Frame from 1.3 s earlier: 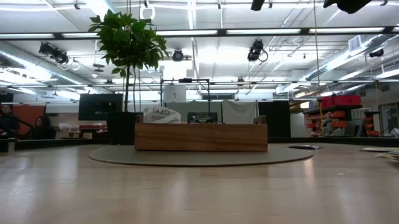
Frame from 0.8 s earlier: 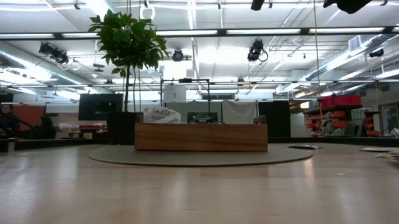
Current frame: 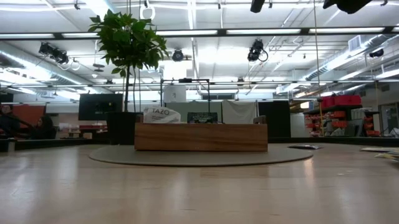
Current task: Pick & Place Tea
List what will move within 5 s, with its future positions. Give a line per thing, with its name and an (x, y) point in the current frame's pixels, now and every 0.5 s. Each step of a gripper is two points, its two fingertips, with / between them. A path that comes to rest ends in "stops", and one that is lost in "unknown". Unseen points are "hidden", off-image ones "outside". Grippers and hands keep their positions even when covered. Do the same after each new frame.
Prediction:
dark green tea packet: hidden hidden hidden (208, 55) (202, 50) (193, 62) (198, 82) (203, 99) (205, 109) (203, 112) (201, 115)
robot's left gripper: outside outside (195, 10)/(195, 10) (202, 46)/(202, 46) (186, 39)/(186, 39) (188, 50)/(188, 50) (197, 80)/(197, 80) (194, 92)/(194, 92) (197, 99)/(197, 98) (195, 102)/(195, 102) (194, 106)/(194, 106)
robot's right gripper: outside outside outside outside outside (236, 7)/(239, 16) (233, 28)/(233, 29) (229, 21)/(229, 22) stops

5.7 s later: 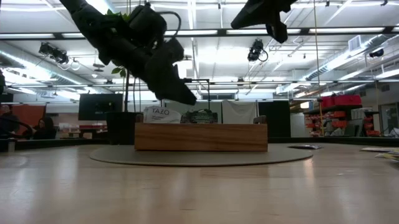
dark green tea packet: (305, 147) (305, 147) (305, 147) (305, 147) (305, 147) (306, 147) (307, 145) (286, 114) (249, 40) hidden hidden
robot's left gripper: (193, 105)/(194, 101) (174, 53)/(175, 45) (161, 15)/(160, 0) outside outside outside outside outside outside outside outside
robot's right gripper: (232, 26)/(233, 27) (284, 73)/(284, 74) (309, 113)/(323, 116) (312, 134)/(327, 135) (308, 141)/(320, 142) (313, 148)/(325, 149) (318, 149)/(319, 149) (293, 120)/(293, 120) (244, 44)/(244, 44) outside outside

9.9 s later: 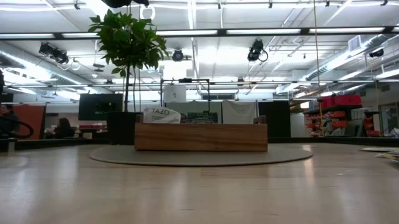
dark green tea packet: hidden hidden hidden hidden hidden hidden hidden (202, 89) (204, 102) (203, 109) (202, 119)
robot's left gripper: outside outside outside outside (200, 4)/(200, 4) (194, 40)/(194, 40) (208, 57)/(208, 57) (213, 79)/(213, 79) (217, 91)/(217, 91) (213, 99)/(213, 99) (213, 101)/(213, 101)
robot's right gripper: outside outside outside outside outside outside (264, 27)/(264, 27) stops

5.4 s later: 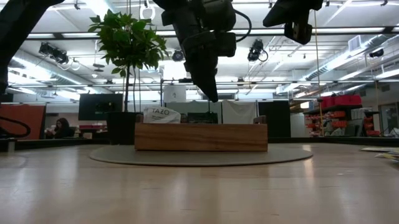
yellow tea packet: (380, 149) (380, 149) (380, 149) (380, 149) (380, 149) (380, 149) (377, 148) (372, 143) (345, 115) (310, 49) hidden
robot's left gripper: (214, 101)/(214, 100) (207, 91)/(208, 89) (201, 20)/(202, 13) outside outside outside outside outside outside outside outside
robot's right gripper: (265, 24)/(265, 24) (272, 29)/(272, 29) (336, 68)/(336, 69) (347, 78)/(365, 83) (370, 118)/(388, 115) (396, 149)/outside outside outside (359, 112)/(359, 112) (327, 11)/(327, 11) outside

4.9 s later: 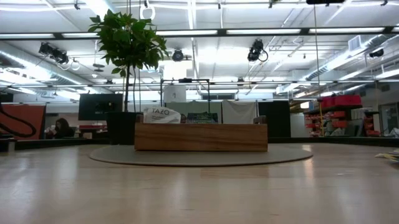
yellow tea packet: hidden hidden hidden hidden hidden hidden (244, 1) (242, 2) (265, 1) (252, 0) (242, 1)

